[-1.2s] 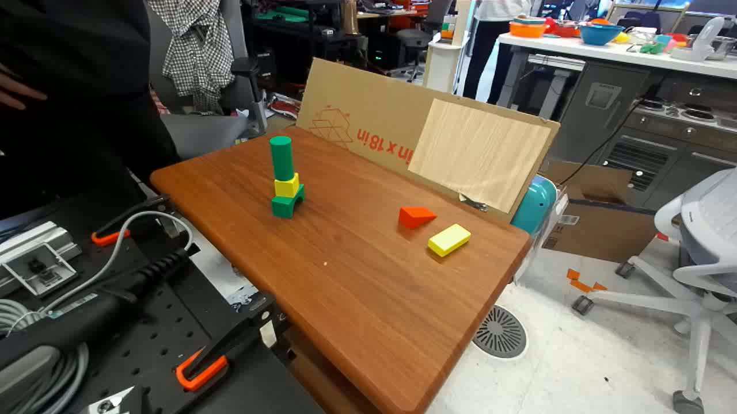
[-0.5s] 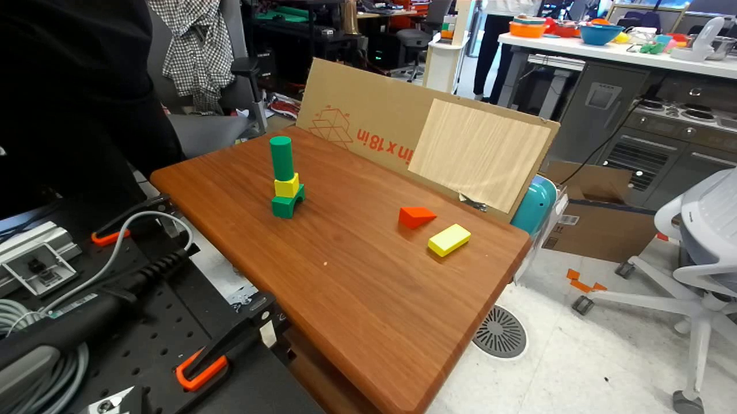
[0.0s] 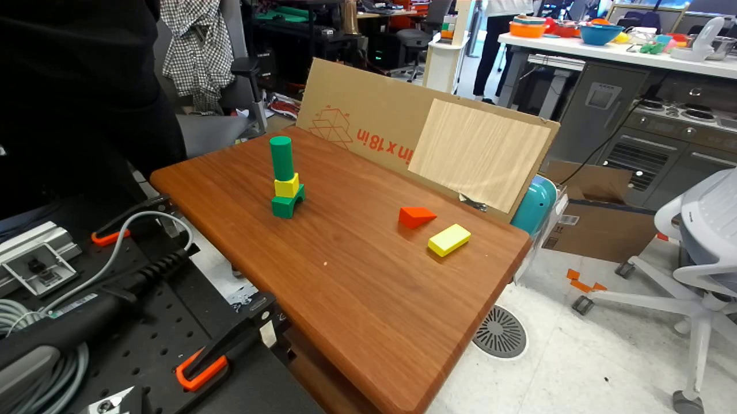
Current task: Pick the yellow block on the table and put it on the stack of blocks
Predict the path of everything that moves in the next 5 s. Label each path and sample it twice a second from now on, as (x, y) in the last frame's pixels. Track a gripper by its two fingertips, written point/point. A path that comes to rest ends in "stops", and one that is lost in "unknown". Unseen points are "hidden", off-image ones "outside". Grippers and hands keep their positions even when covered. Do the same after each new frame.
yellow rectangular block: (449, 240) (449, 240) (449, 240) (449, 240) (449, 240) (449, 240) (449, 240) (449, 240) (449, 240) (452, 241) (458, 219)
gripper: outside outside outside (288, 34)/(240, 48) (387, 172)/(339, 156) (436, 227)/(389, 205) (458, 241)/(410, 216) (484, 253)/(431, 226) (474, 257)/(435, 237) (467, 247)/(448, 238) (472, 239)/(452, 230)

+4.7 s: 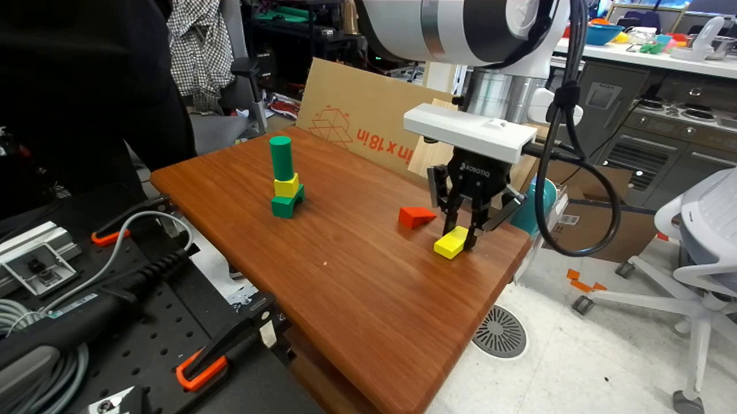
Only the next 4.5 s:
yellow rectangular block: (454, 241) (460, 208) (424, 132) (377, 75) (319, 74) (288, 99) (274, 118) (271, 129) (275, 135) (276, 137)
gripper: (467, 248)/(449, 239) (477, 219)/(456, 210) (467, 132)/(444, 126) (391, 71)/(373, 69) (338, 77)/(323, 73) (304, 103)/(289, 98) (289, 126)/(274, 120) (289, 133)/(275, 126) (292, 141)/(277, 134) (305, 136)/(270, 121)

